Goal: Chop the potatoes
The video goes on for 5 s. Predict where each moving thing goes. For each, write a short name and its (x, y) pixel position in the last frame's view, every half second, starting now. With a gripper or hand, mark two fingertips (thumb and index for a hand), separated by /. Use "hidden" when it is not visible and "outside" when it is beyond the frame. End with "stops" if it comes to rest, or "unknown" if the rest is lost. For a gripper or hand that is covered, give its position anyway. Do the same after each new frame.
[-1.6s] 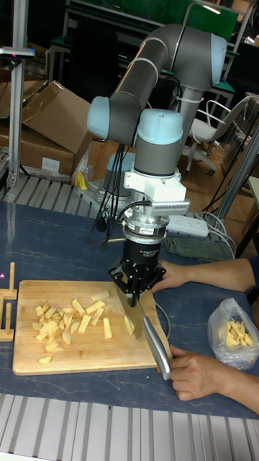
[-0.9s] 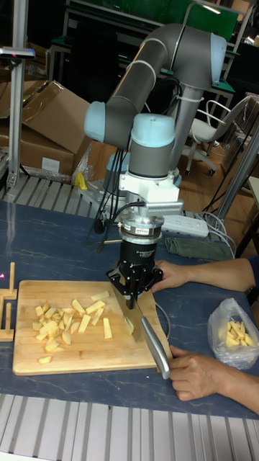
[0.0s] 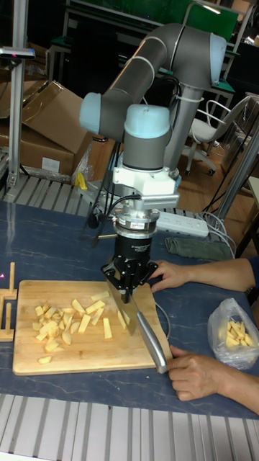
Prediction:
steel kitchen knife: (135, 319) (138, 322) (140, 323) (139, 324) (138, 325) (137, 326) (137, 326) (137, 325) (138, 324) stops
thick potato strip: (122, 320) (122, 320) (123, 320) (122, 320) (122, 320) (122, 320) (122, 320) (121, 319) (120, 317) (118, 316) (118, 315)
thin potato slice: (127, 318) (129, 319) (131, 321) (130, 322) (129, 322) (129, 324) (128, 325) (128, 324) (129, 323) stops
black robot gripper: (124, 302)/(128, 303) (127, 304)/(131, 304) (129, 305)/(133, 306) (128, 307)/(132, 307) (127, 308)/(131, 308) (126, 309)/(130, 309) (125, 310)/(129, 310) (126, 309)/(130, 310) (127, 307)/(131, 308) stops

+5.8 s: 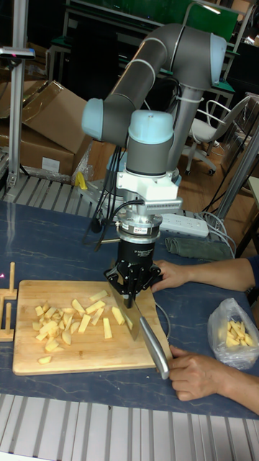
thick potato strip: (118, 315) (118, 315) (118, 315) (117, 315) (113, 316) (109, 316) stops
black robot gripper: (126, 307)/(130, 307) (125, 308)/(130, 308) (125, 308)/(129, 308) (124, 308)/(129, 308) (126, 306)/(130, 306) (127, 304)/(131, 304) (127, 303)/(131, 304) (128, 303)/(132, 304) (129, 303)/(133, 304) (131, 304)/(135, 305) (132, 305)/(136, 305)
hand on the right: (170, 347)/(159, 369) (170, 347)/(158, 369) (170, 347)/(158, 369) (171, 347)/(159, 367) (177, 345)/(162, 356) (182, 343)/(166, 344) (178, 344)/(160, 343) (164, 348)/(142, 351) (152, 352)/(127, 357) (135, 350)/(125, 321) (140, 344)/(138, 308)

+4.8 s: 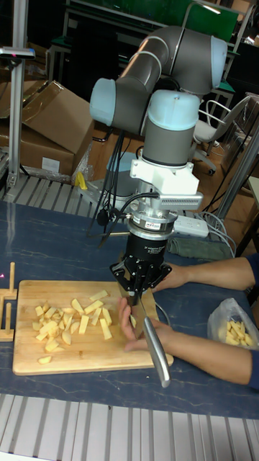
steel kitchen knife: (142, 326) (143, 325) (144, 323) (144, 321) (143, 319) (141, 318) (140, 316) (130, 313) (119, 310) (108, 306) (97, 302)
thin potato slice: (133, 321) (133, 321) (134, 320) (134, 318) (134, 316) (132, 314) (130, 312) (126, 312) (122, 314) (118, 315) (117, 316)
black robot gripper: (132, 305)/(136, 305) (133, 304)/(137, 304) (134, 302)/(138, 303) (134, 300)/(138, 301) (134, 298)/(138, 299) (133, 296)/(137, 296) (131, 294)/(135, 294) (122, 291)/(126, 291) (110, 287)/(114, 288) (99, 284)/(103, 284) (88, 280)/(92, 280)
hand on the left: (152, 291)/(150, 280) (152, 291)/(150, 280) (152, 291)/(150, 280) (153, 291)/(151, 280) (151, 296)/(146, 285) (144, 308)/(133, 297) (137, 320)/(119, 309) (148, 310)/(132, 302) (163, 295)/(152, 292) (178, 279)/(172, 281) (181, 275)/(177, 278)
hand on the right: (125, 349)/(124, 299) (163, 336)/(159, 321) (179, 337)/(171, 338) (179, 346)/(170, 351) (179, 352)/(168, 358) (177, 353)/(167, 358) stops

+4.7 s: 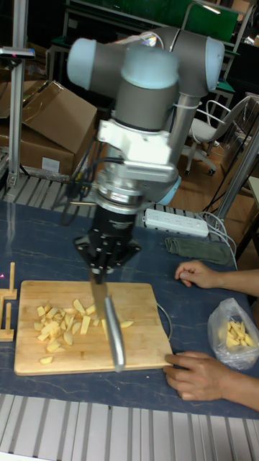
steel kitchen knife: (105, 306) (91, 299) (81, 294) (85, 298) (87, 299) (81, 301) (69, 302) (56, 300) (28, 296) (12, 298) (6, 305)
black robot gripper: (96, 283)/(100, 284) (83, 277)/(87, 277) (72, 273)/(76, 273) (76, 276)/(81, 277) (78, 277)/(82, 277) (75, 278)/(79, 278) (65, 278)/(69, 278) (52, 275)/(56, 276) (23, 272)/(28, 272) (6, 275)/(10, 275) (0, 283)/(4, 283)
hand on the left: (181, 276)/(176, 279) (181, 275)/(178, 278) (181, 273)/(178, 277) (180, 271)/(173, 273) (181, 274)/(175, 276) (181, 275)/(175, 277) (181, 274)/(175, 277) stops

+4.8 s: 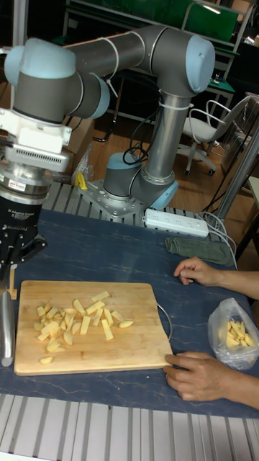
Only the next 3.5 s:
steel kitchen knife: (6, 302) (6, 309) (7, 317) (11, 317) (16, 318) (8, 325) (1, 330) hidden
black robot gripper: (0, 280)/(4, 280) (1, 287)/(5, 288) (2, 295)/(6, 296) (1, 297)/(11, 297) (0, 298)/(17, 299) (0, 291)/(17, 292) (8, 274)/(21, 274) (30, 242)/(34, 243)

